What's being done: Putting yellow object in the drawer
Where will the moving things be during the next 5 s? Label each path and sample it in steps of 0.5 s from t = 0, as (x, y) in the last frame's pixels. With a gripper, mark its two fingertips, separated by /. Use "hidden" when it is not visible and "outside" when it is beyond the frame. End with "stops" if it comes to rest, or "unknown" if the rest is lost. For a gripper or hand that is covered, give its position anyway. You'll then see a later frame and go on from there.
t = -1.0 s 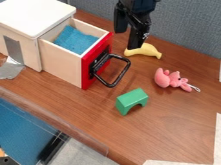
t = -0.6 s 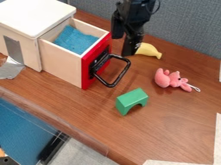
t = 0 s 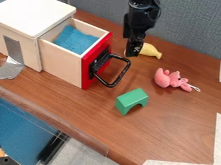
yellow toy banana: (143, 50) (143, 50) (143, 50) (143, 50) (143, 49) (145, 41) (146, 33) (129, 17) (99, 8) (75, 16) (78, 24)
black robot gripper: (132, 55)/(127, 37) (141, 50)/(136, 34) (152, 44)/(146, 29) (150, 51)/(145, 36) (148, 54)/(144, 44) (150, 46)/(145, 37) (151, 38)/(146, 29) (134, 23)/(130, 15) (105, 14)/(100, 6) (81, 22)/(77, 14) (83, 30)/(79, 21)

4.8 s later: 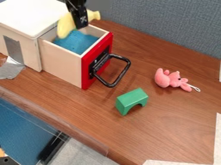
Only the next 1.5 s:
yellow toy banana: (77, 21) (79, 28) (73, 28) (73, 39)
black robot gripper: (83, 27)/(78, 18) (85, 34)/(80, 25) (78, 34)/(74, 25) (73, 34)/(68, 20)

